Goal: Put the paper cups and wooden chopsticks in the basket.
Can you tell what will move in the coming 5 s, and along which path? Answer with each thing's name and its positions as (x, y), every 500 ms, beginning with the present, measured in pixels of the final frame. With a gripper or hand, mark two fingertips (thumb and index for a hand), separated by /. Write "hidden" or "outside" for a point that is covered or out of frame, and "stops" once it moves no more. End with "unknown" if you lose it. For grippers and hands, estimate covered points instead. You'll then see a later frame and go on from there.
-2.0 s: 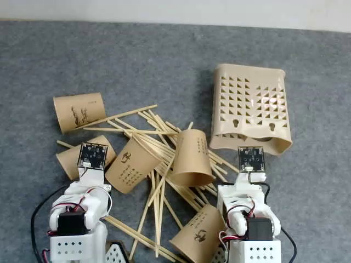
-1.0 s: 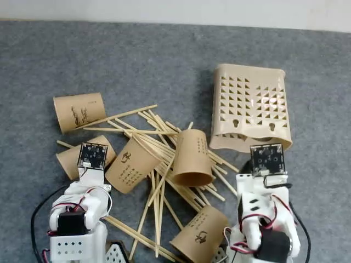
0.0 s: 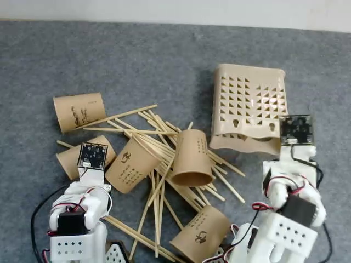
beige plastic basket: (250, 108) (250, 108) (248, 107) (241, 102) (235, 98) (241, 107) (231, 125) (231, 125) (236, 123) (238, 118) (237, 112)
brown paper cup: (192, 159) (192, 159) (192, 159) (191, 159) (191, 159) (191, 164) (192, 185) (195, 187) (198, 190) stops
wooden chopstick: (171, 164) (171, 164) (170, 164) (168, 163) (166, 162) (164, 162) (156, 161) stops
right gripper: (269, 163)/(290, 163) (267, 159)/(291, 160) (268, 150)/(289, 154) (267, 141)/(280, 143) (266, 131)/(271, 132) (272, 123)/(277, 123) (258, 128)/(265, 127) (235, 156)/(251, 153) (238, 160)/(257, 160) (249, 150)/(265, 152) (254, 142)/(267, 143)

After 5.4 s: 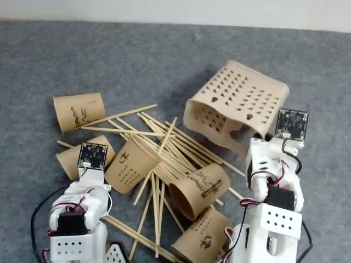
beige plastic basket: (236, 108) (230, 115) (217, 132) (235, 119) (240, 104) stops
brown paper cup: (202, 238) (202, 238) (202, 238) (202, 238) (202, 238) (199, 236) (195, 234) (195, 234) (196, 234) (194, 235) (191, 235)
right gripper: (258, 135)/(268, 135) (263, 127)/(270, 127) (259, 123)/(266, 123) (276, 124)/(282, 125) (277, 108)/(286, 111) (242, 140)/(254, 137) (206, 172)/(222, 163) (190, 195)/(205, 181) (183, 201)/(199, 183) (188, 195)/(204, 179) (194, 189)/(209, 175)

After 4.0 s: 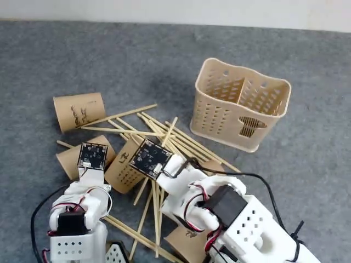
brown paper cup: (195, 187) (199, 187) (203, 186) (207, 186) (206, 169) (200, 127) (238, 73) (263, 79) (263, 94) (263, 101) (263, 101)
brown paper cup: (196, 234) (194, 235) (191, 235) (189, 236) (194, 243) (195, 245) (196, 245) (196, 245) (196, 245) (195, 245) (192, 245)
right gripper: (183, 201)/(199, 183) (188, 195)/(204, 179) (194, 189)/(209, 175) (200, 182)/(213, 172) (209, 159)/(216, 153) (216, 112)/(223, 108) (261, 65)/(270, 65) (282, 73)/(291, 73) (274, 93)/(291, 95) (246, 121)/(266, 121) (202, 158)/(219, 150)

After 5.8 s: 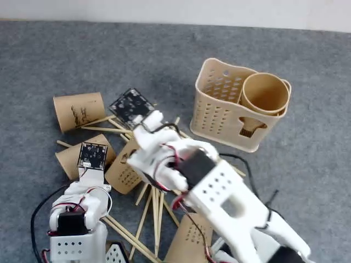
brown paper cup: (133, 164) (133, 164) (140, 160) (163, 147) (193, 117) (238, 94) (278, 85) (268, 95) (265, 97) stops
wooden chopstick: (158, 161) (158, 161) (165, 161) (182, 161) (188, 159) stops
right gripper: (141, 156)/(157, 142) (139, 153)/(154, 141) (142, 151)/(148, 145) (148, 146)/(153, 141) (171, 114)/(177, 110) (220, 90)/(226, 86) (261, 83)/(269, 80) (256, 98)/(268, 92) (244, 118)/(260, 111) (217, 166)/(232, 157) (199, 207)/(211, 192)

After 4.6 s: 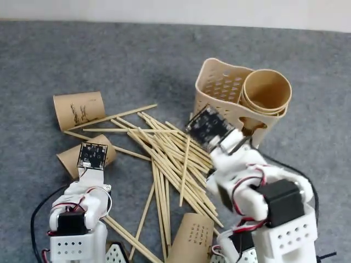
brown paper cup: (191, 243) (189, 243) (189, 243) (187, 242) (188, 242) (188, 243) (189, 243) (189, 243) (190, 242) (185, 200) (176, 142)
right gripper: (213, 174)/(228, 164) (196, 215)/(206, 199) (194, 233)/(201, 214) (184, 238)/(193, 221) (182, 230)/(193, 216) (183, 214)/(199, 203) (190, 197)/(210, 190) (203, 184)/(226, 180) (209, 176)/(234, 172) (218, 165)/(245, 164) (228, 158)/(256, 161)
human hand: outside outside outside outside outside outside outside outside outside (160, 244)/(168, 223) (158, 224)/(158, 184)

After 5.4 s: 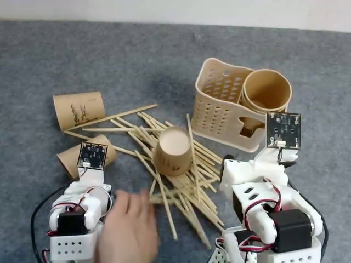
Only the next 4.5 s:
brown paper cup: (173, 151) (173, 152) (173, 152) (175, 153) (183, 158) (178, 157) (175, 159) (175, 159) (174, 161) (173, 167)
right gripper: (228, 158)/(256, 161) (220, 152)/(246, 153) (189, 152)/(213, 146) (178, 155)/(200, 147) (200, 170)/(221, 161) (204, 171)/(225, 162) (174, 168)/(195, 160) (153, 172)/(176, 165) (154, 172)/(175, 166) (158, 179)/(174, 170)

